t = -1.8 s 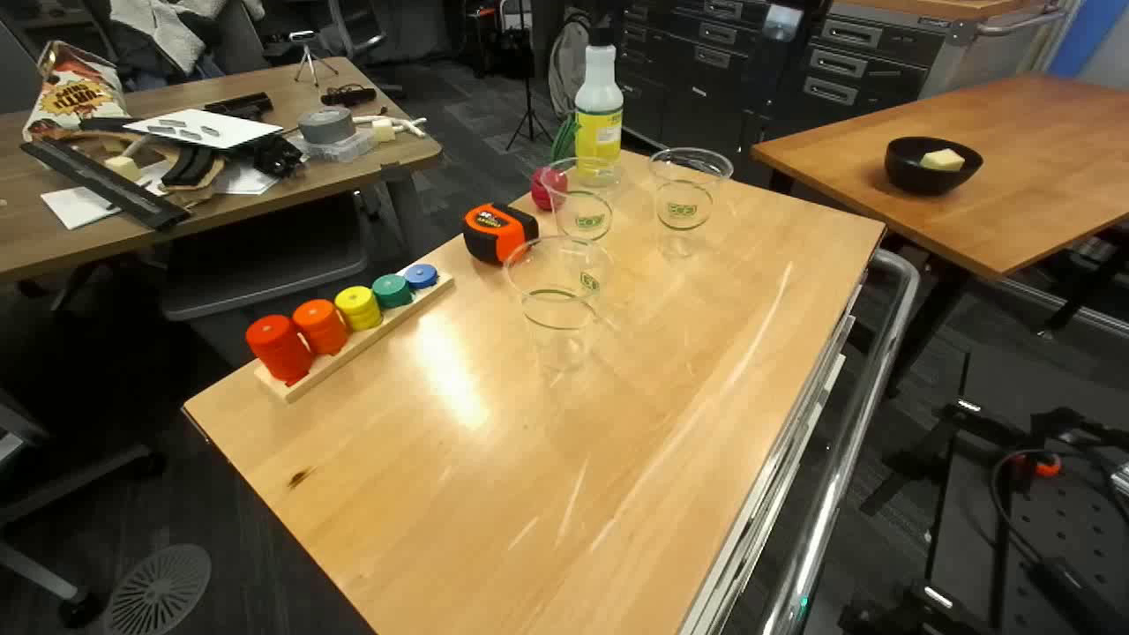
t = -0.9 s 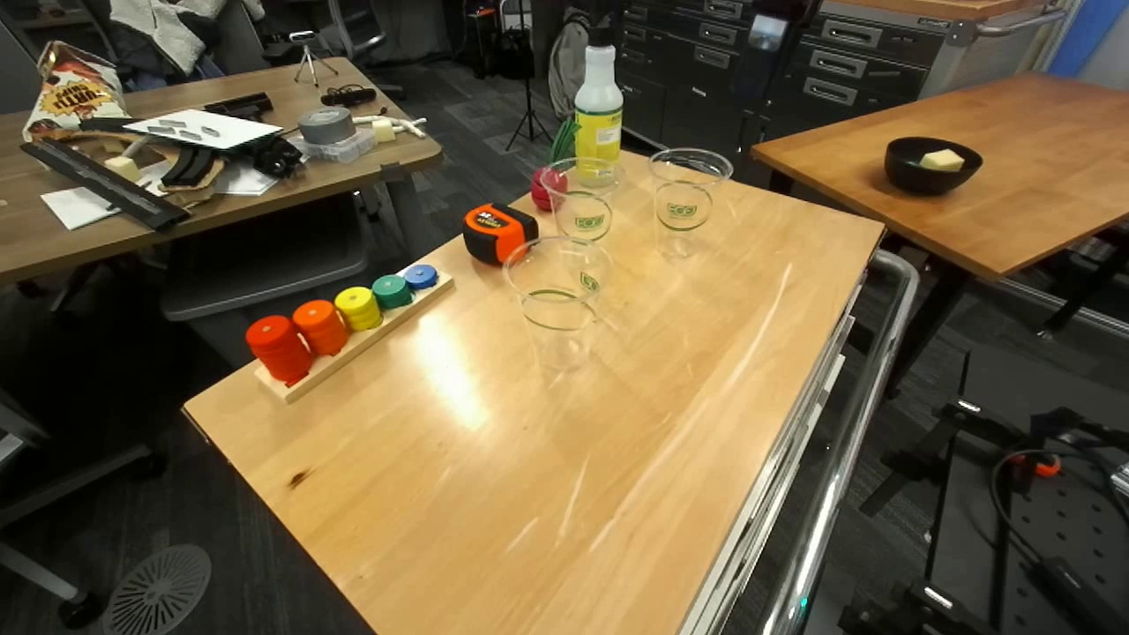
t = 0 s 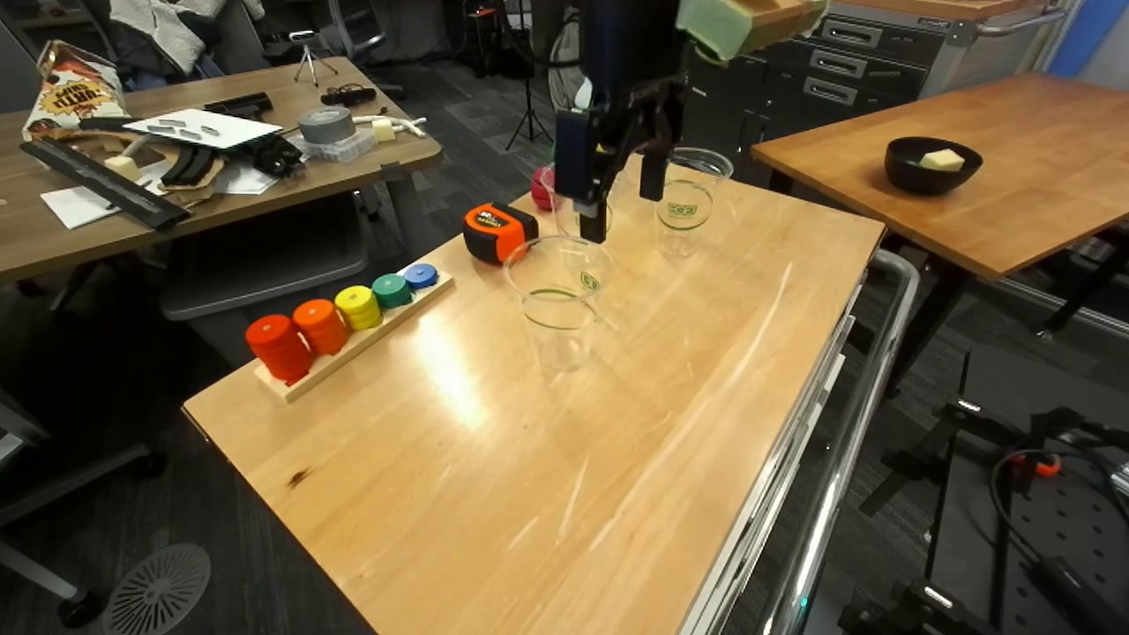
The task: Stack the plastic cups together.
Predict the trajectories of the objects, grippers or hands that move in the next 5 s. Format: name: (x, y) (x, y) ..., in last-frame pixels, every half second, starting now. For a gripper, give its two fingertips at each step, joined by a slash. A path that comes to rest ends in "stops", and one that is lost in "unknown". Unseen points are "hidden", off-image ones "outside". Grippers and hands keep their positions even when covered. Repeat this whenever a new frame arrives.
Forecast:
clear plastic cup with green logo: (559, 302) (559, 302) (558, 302) (543, 290) (531, 176) (532, 61) (570, 76) (584, 115) (586, 144) (588, 187) (588, 205)
gripper: (647, 202)/(595, 242) (614, 239)/(569, 274) (589, 262)/(574, 271) (577, 266)/(573, 268) (541, 127)/(536, 126) (577, 0)/outside (613, 46)/(609, 45) (622, 96)/(617, 96) (622, 121)/(618, 121) (633, 124)/(603, 123) (653, 114)/(592, 117)

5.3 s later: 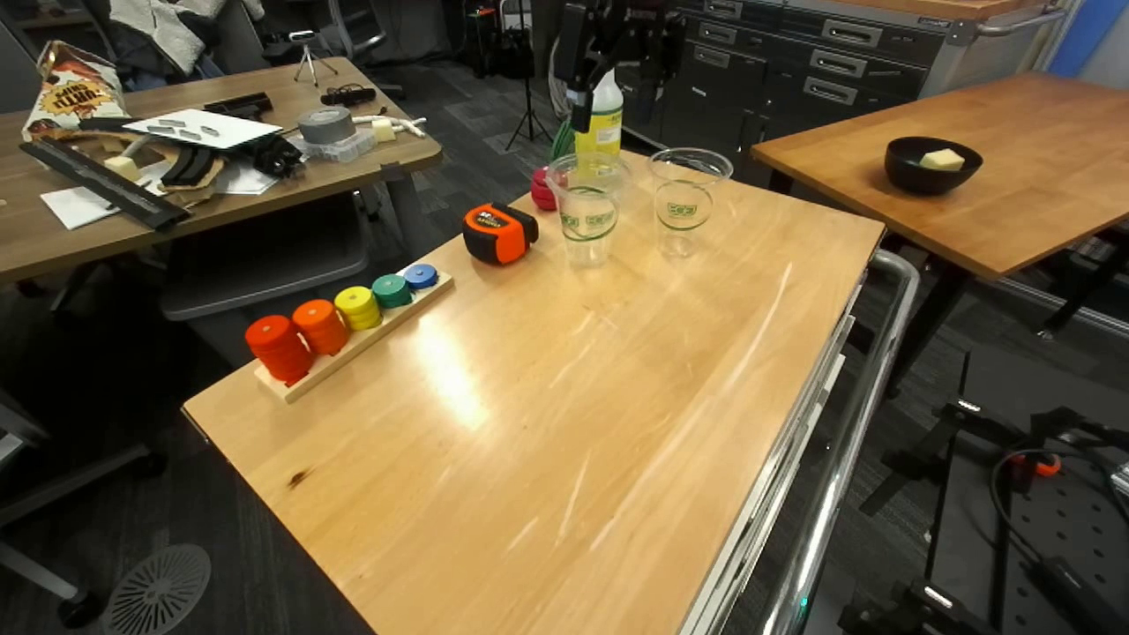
clear plastic cup with green logo: (587, 205) (584, 206) (588, 206) (589, 201) (586, 164) (627, 67) (675, 37) (709, 75) (707, 98) (699, 109) (692, 152)
clear plastic cup with green logo: (587, 210) (584, 212) (588, 212) (589, 206) (586, 169) (625, 73) (673, 44) (707, 82) (706, 105) (697, 116) (692, 159)
gripper: (639, 126)/(582, 134) (634, 145)/(587, 162) (623, 170)/(597, 183) (615, 181)/(611, 182) (608, 144)/(604, 144) (642, 10)/(638, 8) outside (754, 53)/(749, 52) (743, 80)/(738, 79) (733, 83)/(728, 82) (725, 110)/(721, 109)

